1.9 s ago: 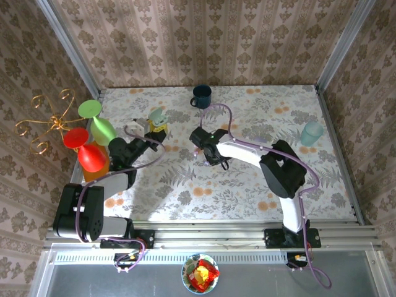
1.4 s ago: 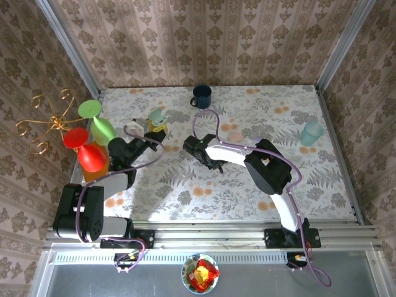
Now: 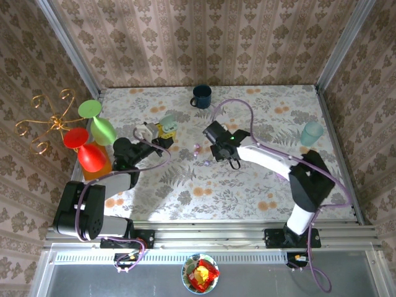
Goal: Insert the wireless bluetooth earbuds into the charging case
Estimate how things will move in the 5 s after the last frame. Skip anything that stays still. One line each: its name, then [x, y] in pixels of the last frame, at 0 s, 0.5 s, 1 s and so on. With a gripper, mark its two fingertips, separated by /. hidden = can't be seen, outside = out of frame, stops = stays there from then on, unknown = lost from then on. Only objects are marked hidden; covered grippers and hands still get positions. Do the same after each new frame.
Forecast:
mint green charging case: [168, 124] [179, 130] [187, 137] [187, 137] [187, 138] [187, 136] [187, 132] [187, 128] [188, 124] [188, 125] [199, 128]
mint green earbud: hidden [205, 139] [196, 141] [194, 141] [192, 141] [191, 141] hidden hidden hidden hidden hidden
robot's left gripper: [170, 126]/[175, 131] [181, 132]/[184, 139] [188, 139]/[191, 146] [190, 140]/[192, 148] [190, 140]/[192, 147] [190, 139]/[192, 146] [189, 139]/[191, 146] [187, 131]/[190, 138] [189, 123]/[192, 130] [190, 123]/[193, 130] [184, 120]/[194, 138]
robot's right gripper: [222, 151]/[225, 150] [206, 137]/[208, 136] [196, 140]/[198, 139] [193, 139]/[195, 137] [192, 140]/[195, 138] [192, 136]/[201, 132] [185, 133]/[192, 128] [197, 126]/[206, 127] [195, 121]/[200, 127] [191, 124]/[193, 127] [201, 125]/[203, 128]

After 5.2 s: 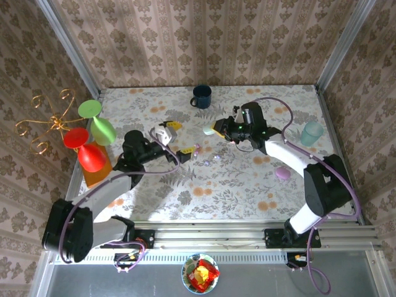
mint green charging case: [210, 130] [207, 133] [207, 138] [208, 139] [208, 139] [208, 139] [208, 139] [208, 139] [208, 139] hidden hidden
lavender charging case: hidden [260, 143] [260, 143] [260, 143] [260, 143] [260, 143] [261, 144] [254, 139] [237, 128] [225, 123] [223, 121]
robot's left gripper: [182, 126]/[194, 146] [179, 137]/[191, 155] [178, 137]/[191, 155] [181, 138]/[193, 157] [184, 139]/[195, 158] [185, 140]/[196, 159] [186, 140]/[197, 159] [187, 132]/[202, 149] [206, 125]/[221, 141] [216, 117]/[228, 131] [224, 120]/[227, 124]
robot's right gripper: [213, 128]/[215, 130] [208, 130]/[211, 132] [206, 134]/[213, 137] [227, 128]/[243, 126] [251, 135]/[266, 128] [253, 142]/[265, 136] [256, 144]/[263, 140] [250, 134]/[257, 133] [235, 120]/[239, 123] [225, 114]/[228, 118] [224, 115]/[227, 118]

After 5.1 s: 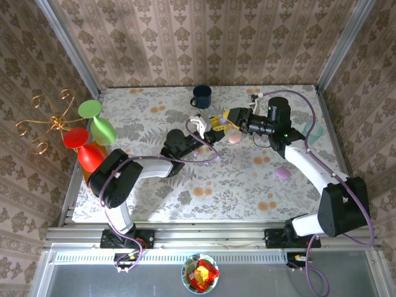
lavender charging case: [223, 121] [215, 123] [217, 125] [217, 126] [216, 126] [215, 124] [215, 118] [212, 121] [211, 122] stops
robot's left gripper: [224, 120]/[227, 124] [214, 125]/[215, 128] [217, 131]/[217, 134] [219, 132]/[218, 135] [217, 131]/[217, 134] [211, 125]/[215, 136] [204, 118]/[215, 136] [209, 116]/[218, 133] [212, 118]/[218, 130] [213, 120]/[218, 129] [214, 123]/[218, 130]
robot's right gripper: [224, 115]/[227, 119] [224, 126]/[230, 120] [219, 129]/[221, 124] [218, 130]/[219, 127] [219, 128]/[220, 125] [220, 121]/[221, 120] [220, 116]/[221, 119] [217, 119]/[217, 123] [215, 119]/[215, 124] [215, 121]/[215, 125] [215, 120]/[216, 127]

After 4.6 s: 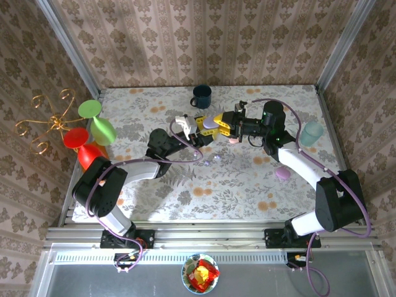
lavender charging case: [211, 123] [213, 125] [212, 129] [211, 132] [210, 136] [208, 135] [199, 131] [190, 131] [188, 131] [186, 130] [184, 130]
robot's left gripper: [213, 121]/[217, 129] [215, 124]/[218, 131] [213, 132]/[215, 140] [214, 137]/[215, 145] [214, 138]/[214, 146] [213, 140]/[214, 147] [202, 134]/[204, 141] [193, 134]/[196, 141] [191, 134]/[194, 141] [191, 134]/[194, 141] [188, 133]/[191, 139]
robot's right gripper: [214, 121]/[215, 125] [218, 120]/[219, 129] [225, 127]/[234, 122] [214, 143]/[226, 126] [216, 135]/[230, 119] [218, 131]/[233, 118] [235, 135]/[248, 132] [224, 153]/[232, 157] [214, 153]/[221, 159] [212, 149]/[218, 154] [212, 149]/[219, 154]

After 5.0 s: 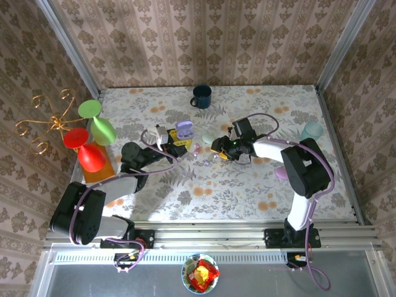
lavender charging case: [184, 130] [184, 130] [183, 130] [183, 130] [183, 130] [182, 131] [176, 132] [164, 134] [158, 136] stops
robot's left gripper: [188, 133]/[191, 139] [188, 133]/[191, 140] [187, 132]/[191, 139] [185, 133]/[189, 140] [186, 133]/[189, 140] [185, 134]/[189, 140] [183, 133]/[186, 139] [164, 134]/[170, 139] [159, 137]/[165, 142] stops
robot's right gripper: [211, 149]/[219, 154] [212, 155]/[220, 159] [212, 146]/[219, 150] [216, 150]/[223, 155] [213, 155]/[219, 159] [211, 147]/[217, 151] [210, 145]/[217, 148] [210, 139]/[220, 136] [206, 149]/[212, 144] [209, 150]/[214, 145] [210, 151]/[214, 147]

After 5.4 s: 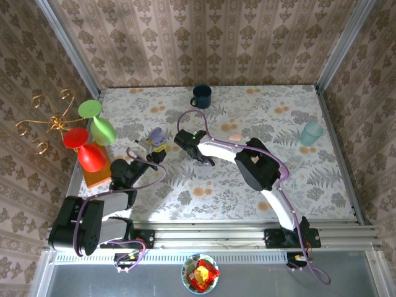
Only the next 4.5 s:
lavender charging case: [157, 137] [158, 137] [166, 141] [181, 143] [192, 146] [198, 147] [199, 147] [199, 147] [192, 143] [177, 145]
lavender earbud: hidden hidden hidden [215, 153] [204, 146] [200, 148] [198, 149] [197, 149] [193, 147] [179, 148]
robot's left gripper: [159, 139]/[165, 143] [160, 139]/[166, 144] [167, 143]/[172, 148] [181, 144]/[186, 150] [192, 147]/[196, 154] [200, 148]/[203, 155] [201, 146]/[205, 154] [201, 146]/[205, 154] [194, 144]/[198, 151] [178, 146]/[183, 152]
robot's right gripper: [210, 152]/[214, 148] [212, 151]/[214, 149] [216, 151]/[218, 150] [213, 149]/[216, 150] [204, 141]/[206, 142] [200, 144]/[202, 145] [198, 146]/[199, 147] [197, 145]/[201, 147] [206, 142]/[213, 144] [208, 160]/[216, 162]

